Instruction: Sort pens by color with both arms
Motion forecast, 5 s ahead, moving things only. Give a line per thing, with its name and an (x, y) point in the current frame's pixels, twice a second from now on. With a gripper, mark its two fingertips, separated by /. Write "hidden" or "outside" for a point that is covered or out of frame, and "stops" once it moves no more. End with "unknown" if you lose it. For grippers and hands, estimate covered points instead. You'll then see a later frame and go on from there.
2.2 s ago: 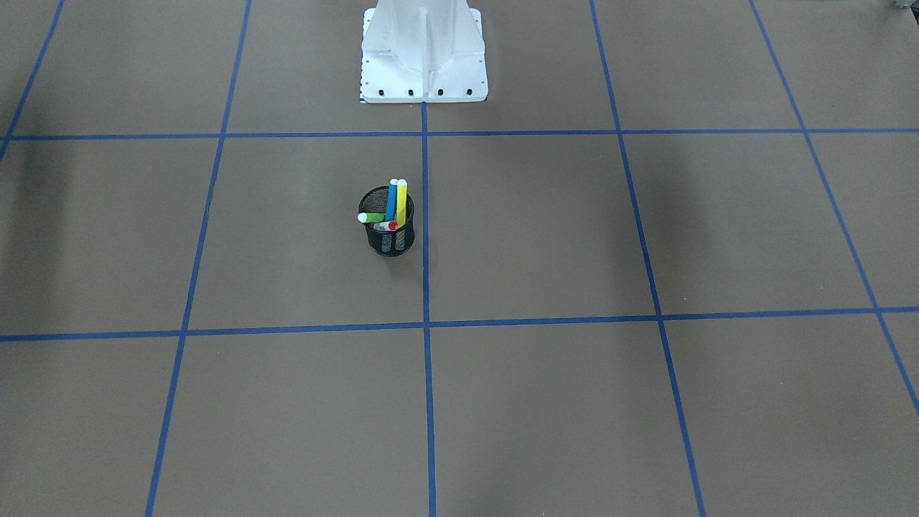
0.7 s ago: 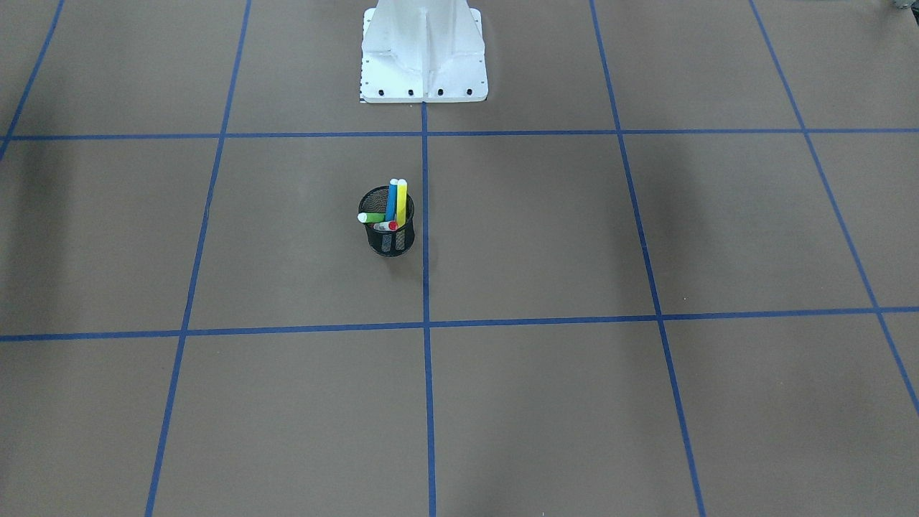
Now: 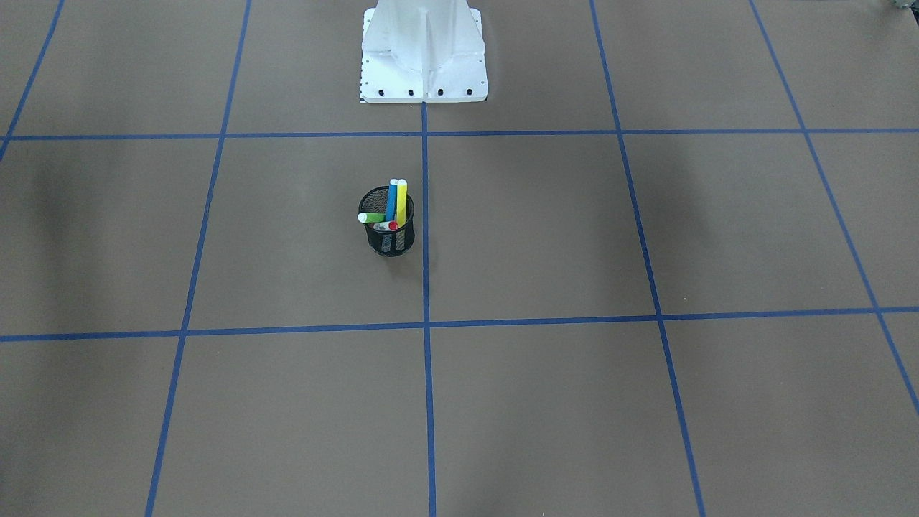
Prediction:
robot's right gripper: outside (21, 231)/outside (202, 207)/(137, 214) (301, 163)/(241, 169) (341, 136)/(286, 138) (360, 135)/(307, 142) (390, 133)/(344, 147) (392, 135)/(350, 156) (389, 153)/(354, 171) (394, 167)/(363, 183) (399, 177)/(375, 189)

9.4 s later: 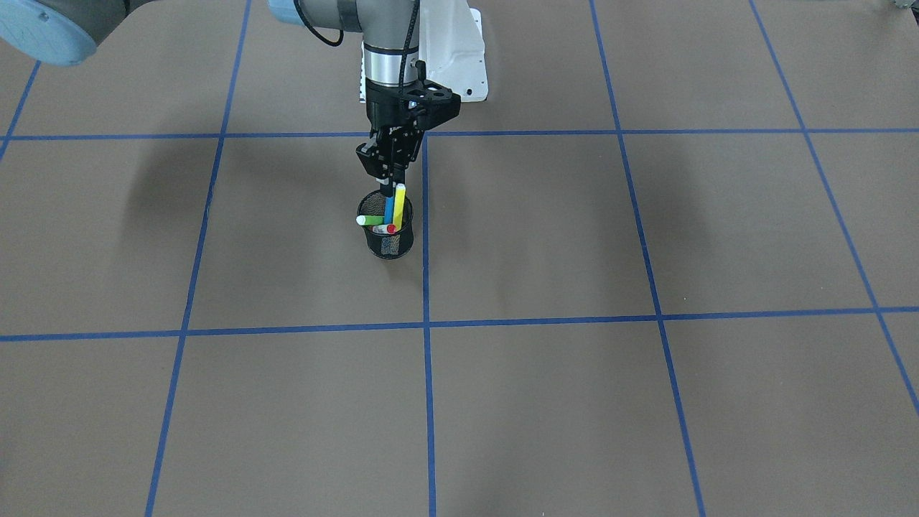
blue highlighter pen: (389, 218) (389, 216) (388, 214) (388, 211) (391, 196) (393, 194) (393, 222) (373, 268) (332, 335) (333, 372) (334, 408)
robot's right gripper: (398, 189)/(387, 195) (397, 189)/(390, 194) (400, 187)/(392, 191) (394, 181)/(387, 185) (390, 168)/(382, 173) (398, 145)/(388, 149) (408, 156)/(397, 162) (377, 232)/(364, 236) (325, 308)/(311, 310) (317, 362)/(303, 363) (339, 381)/(326, 383)

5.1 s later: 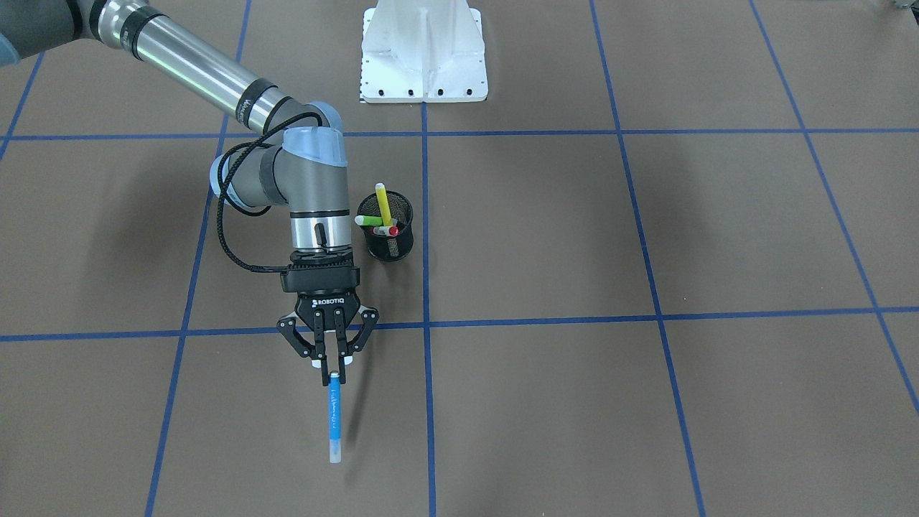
blue highlighter pen: (335, 416) (340, 413) (346, 410) (354, 405) stops
robot's left gripper: outside outside outside outside outside outside (877, 296)/(811, 288) (761, 279)/(700, 271) (639, 265)/(576, 262) (518, 256)/(454, 255) (457, 242)/(396, 241)
robot's right gripper: (341, 383)/(329, 385) (350, 381)/(337, 384) (355, 377)/(343, 379) (371, 370)/(342, 375) (396, 353)/(332, 371) (321, 369)/(243, 389) (183, 361)/(96, 363) (49, 328)/outside (41, 297)/outside (54, 287)/outside (60, 284)/outside

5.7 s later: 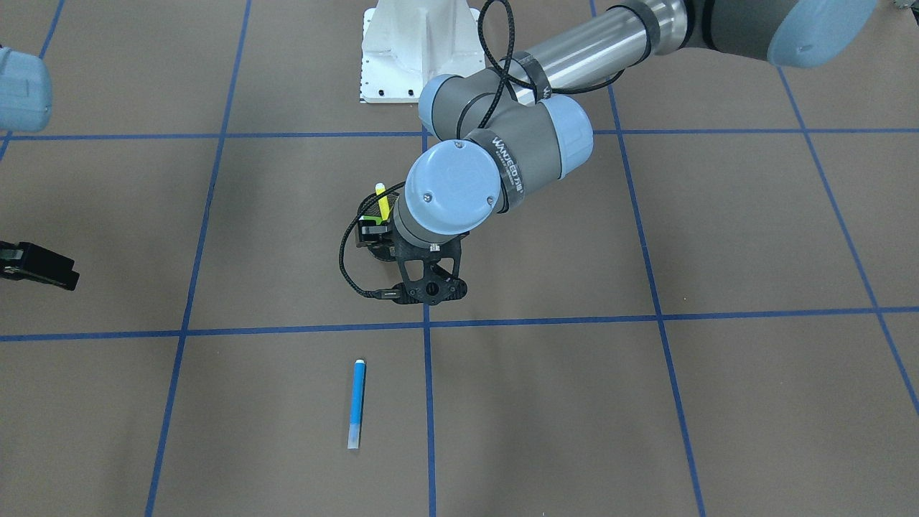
robot's left gripper: (431, 239)/(376, 241) (420, 237)/(377, 238) (412, 240)/(381, 239) (407, 240)/(384, 240) (405, 241)/(385, 240) (404, 244)/(386, 243) (396, 242)/(387, 241) (387, 236)/(387, 236) (408, 238)/(369, 237) (415, 237)/(361, 236) (401, 237)/(376, 237)

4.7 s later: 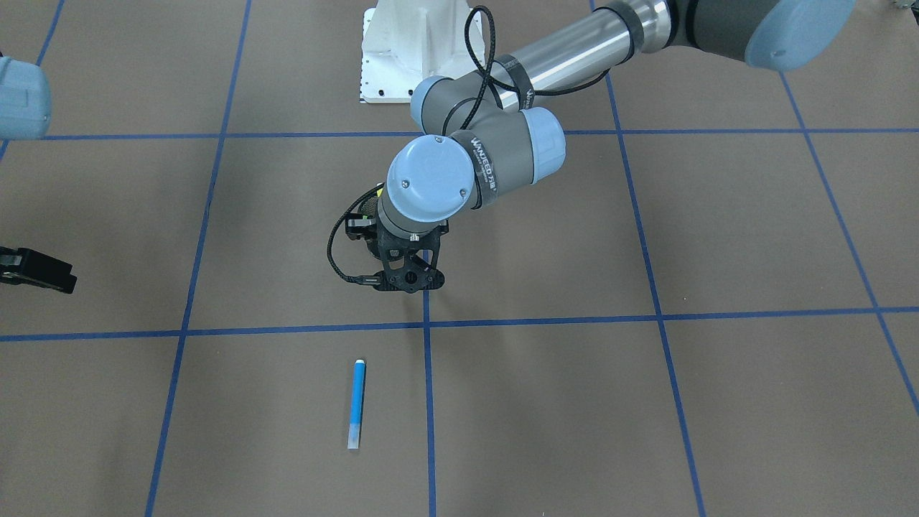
red and white marker: hidden hidden hidden hidden hidden hidden hidden (430, 290) (437, 352) (443, 395) (448, 412)
robot's left gripper: (413, 236)/(365, 236) (398, 237)/(379, 237) (396, 237)/(380, 237) (393, 236)/(382, 236) (395, 238)/(384, 238) (416, 229)/(404, 229) (436, 223)/(423, 223) (451, 288)/(437, 288) (456, 352)/(442, 352) (461, 362)/(449, 363) (456, 376)/(444, 378)

